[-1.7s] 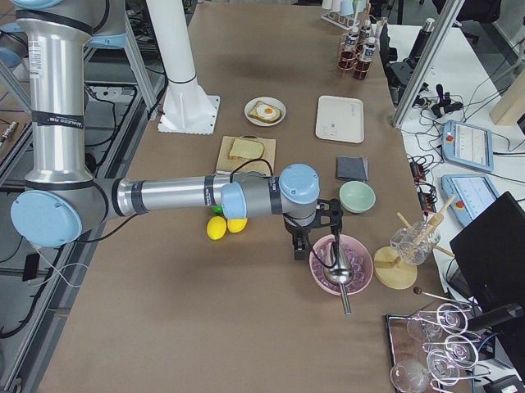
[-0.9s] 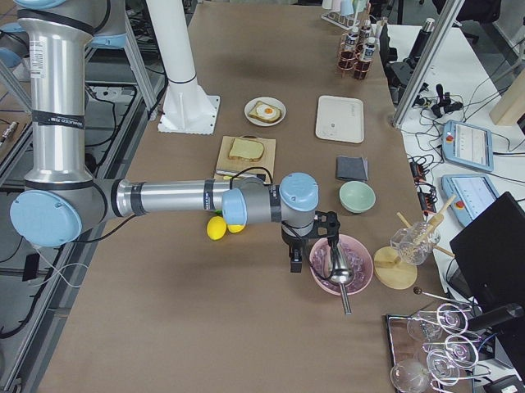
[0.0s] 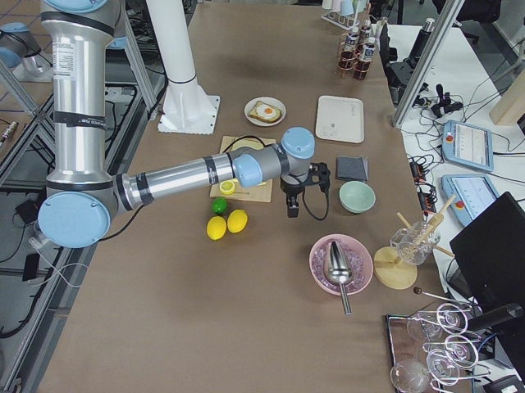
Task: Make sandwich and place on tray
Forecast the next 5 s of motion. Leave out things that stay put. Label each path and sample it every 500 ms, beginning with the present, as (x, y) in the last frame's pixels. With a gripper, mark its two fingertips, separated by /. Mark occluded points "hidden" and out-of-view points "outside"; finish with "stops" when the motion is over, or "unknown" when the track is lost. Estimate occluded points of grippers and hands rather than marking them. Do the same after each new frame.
plain bread slice: (246, 149) hidden hidden hidden hidden (247, 148) (250, 136) (253, 125) (259, 118) (264, 111) (268, 107)
robot's right gripper: (288, 190)/(290, 213) (276, 156)/(277, 177) (263, 143)/(261, 162) (256, 144)/(253, 160) (251, 151)/(248, 164) (249, 154)/(246, 164) (248, 154)/(248, 155) (253, 134)/(253, 136) (264, 114)/(264, 115) (272, 106)/(271, 107) (271, 106)/(270, 107)

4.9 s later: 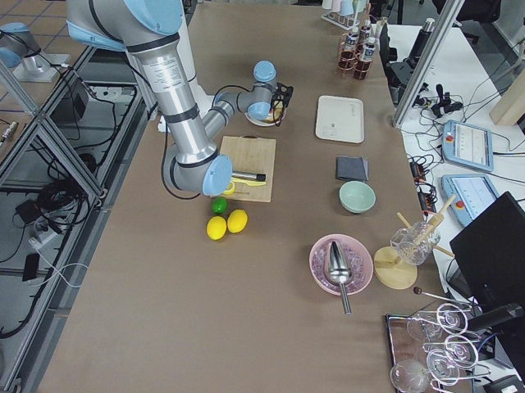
robot's left gripper: outside outside outside outside (298, 13)/(295, 17) (291, 44)/(288, 50) (280, 74)/(275, 81) (276, 92)/(271, 98) (275, 97)/(273, 100) (273, 99)/(271, 101) (272, 100)/(272, 100)
robot's right gripper: (272, 106)/(271, 107) (267, 108)/(267, 109) (267, 107)/(265, 111) (275, 104)/(268, 119) (282, 110)/(274, 127) (284, 130)/(277, 150) (281, 160)/(276, 182) (273, 180)/(270, 203) stops

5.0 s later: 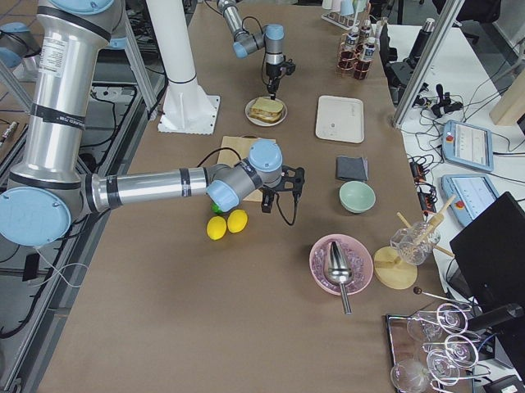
plain bread slice: (267, 106) (282, 101) (298, 95) (325, 98) (338, 104) (341, 109) stops
round white plate: (266, 111) (281, 106) (296, 101) (323, 103) (336, 109) (340, 114) stops
bread slice topped with fried egg: (266, 112) (282, 107) (297, 101) (324, 104) (337, 109) (340, 115) stops
robot's left gripper: (272, 100)/(272, 100) (277, 97)/(276, 97) (293, 88)/(293, 89) (323, 89)/(323, 89) (336, 94)/(336, 95) (337, 100)/(337, 100) (337, 99)/(338, 104) (332, 76)/(334, 83) (316, 48)/(316, 56) (305, 15)/(302, 23) outside
robot's right gripper: (273, 182)/(269, 206) (274, 182)/(270, 206) (274, 182)/(270, 207) (273, 182)/(271, 207) (270, 181)/(267, 206) (267, 181)/(264, 206) (266, 182)/(263, 207) (265, 182)/(263, 206) (266, 192)/(264, 216) (268, 211)/(267, 237) (265, 232)/(265, 259)

